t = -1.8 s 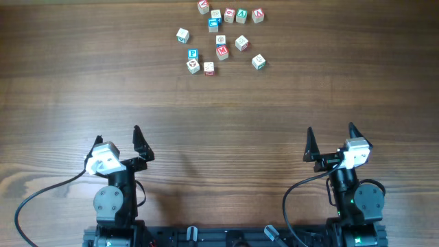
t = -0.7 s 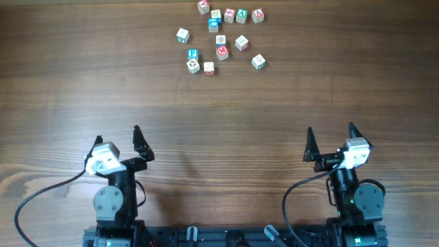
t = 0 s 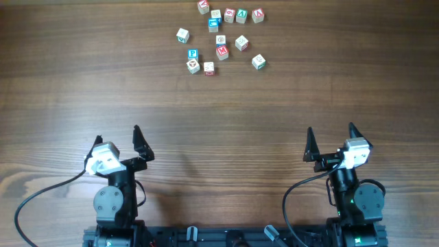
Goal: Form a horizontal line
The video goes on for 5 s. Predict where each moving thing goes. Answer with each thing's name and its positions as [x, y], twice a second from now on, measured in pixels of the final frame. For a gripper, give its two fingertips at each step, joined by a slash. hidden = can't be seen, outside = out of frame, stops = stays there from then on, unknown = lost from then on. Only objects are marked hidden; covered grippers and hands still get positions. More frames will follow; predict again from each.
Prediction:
left gripper: [99, 136]/[136, 126] [105, 124]/[145, 122] [116, 76]/[147, 74] [126, 28]/[149, 25] [161, 7]/[178, 5] [184, 25]/[201, 23] [186, 41]/[203, 39] [186, 48]/[202, 46] [187, 56]/[197, 54] [172, 45]/[183, 43] [138, 50]/[150, 48]

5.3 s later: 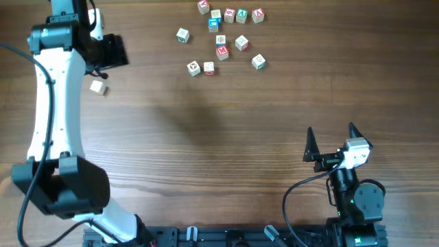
blue P letter block: [98, 87] [97, 87] [97, 87] [99, 87] [101, 94] [98, 112] [87, 125] [69, 130] [84, 120] [91, 117] [92, 119]
left gripper: [115, 55]/[127, 54] [114, 65]/[129, 64] [93, 78]/[108, 76] [95, 83]/[109, 82] [94, 92]/[107, 92] [92, 109]/[105, 108] [82, 122]/[95, 120] [63, 128]/[75, 125] [78, 118]/[91, 116] [84, 116]/[101, 115] [84, 119]/[106, 119]

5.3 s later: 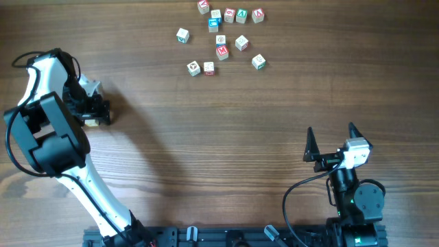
left gripper: [84, 121]/[109, 121] [80, 115]/[111, 115] [87, 104]/[113, 103] [103, 101]/[121, 99] stops
right gripper: [310, 127]/[351, 122] [310, 127]/[351, 122] [310, 127]/[351, 122] [309, 127]/[345, 123] [304, 124]/[320, 125] [292, 105]/[307, 108] [258, 65]/[274, 65] [223, 49]/[241, 49] [206, 52]/[228, 52] [204, 52]/[229, 52] [208, 51]/[229, 51]

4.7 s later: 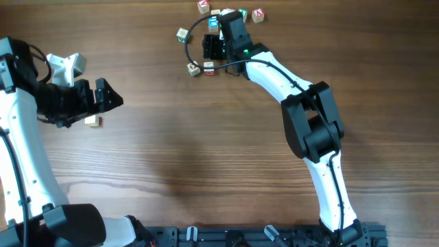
red M letter block: hidden hidden hidden hidden [157, 104] [157, 113] [151, 118] [142, 122] [130, 122] [116, 120] [116, 120]
left gripper: [104, 104]/[123, 102] [104, 104]/[123, 102] [104, 104]/[123, 102] [104, 104]/[123, 102] [104, 104]/[123, 102] [104, 106]/[122, 105] [83, 113]/[104, 103] [48, 122]/[74, 96] [38, 131]/[63, 100] [43, 142]/[65, 111] [46, 143]/[66, 113]
right gripper: [204, 51]/[229, 51] [210, 52]/[229, 52] [216, 53]/[228, 53] [174, 67]/[184, 70] [150, 100]/[163, 105] [149, 109]/[164, 114] [143, 114]/[158, 119] [134, 118]/[149, 123] [122, 118]/[136, 123] [108, 115]/[119, 121] [109, 116]/[120, 124]

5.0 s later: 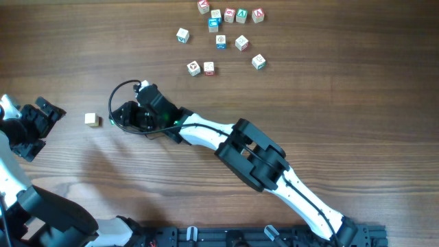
red M letter block: [116, 120] [113, 126] stops
left gripper: [46, 143]/[66, 113] [46, 143]/[66, 113] [46, 143]/[66, 113] [46, 142]/[66, 112] [47, 141]/[67, 110] [48, 140]/[67, 110] [48, 140]/[67, 110] [48, 140]/[67, 110] [48, 137]/[66, 107] [46, 126]/[62, 95] [33, 112]/[45, 81]
right gripper: [110, 116]/[121, 124] [101, 113]/[121, 127] [126, 102]/[146, 110] [165, 85]/[181, 85] [193, 60]/[210, 61] [206, 43]/[225, 44] [229, 44]/[250, 44] [231, 47]/[249, 46] [226, 53]/[240, 52] [195, 77]/[207, 77] [151, 106]/[163, 106]

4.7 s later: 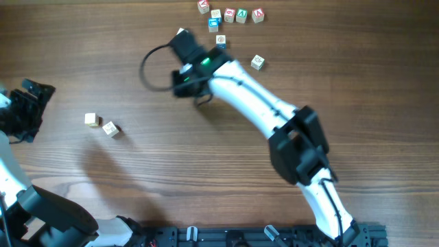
left gripper: [42, 120]/[56, 89] [29, 108]/[40, 77] [23, 99]/[37, 71] [41, 91]/[56, 74] [48, 89]/[64, 77] [49, 90]/[65, 78] [44, 91]/[58, 77] [36, 93]/[46, 75] stops
right gripper: [174, 90]/[186, 90] [139, 114]/[152, 114] [120, 126]/[132, 126] [121, 127]/[134, 127] [123, 124]/[135, 125] [126, 123]/[137, 123] [123, 127]/[135, 128] [117, 135]/[129, 134] [110, 148]/[122, 148] [111, 146]/[123, 146] [111, 140]/[123, 140]

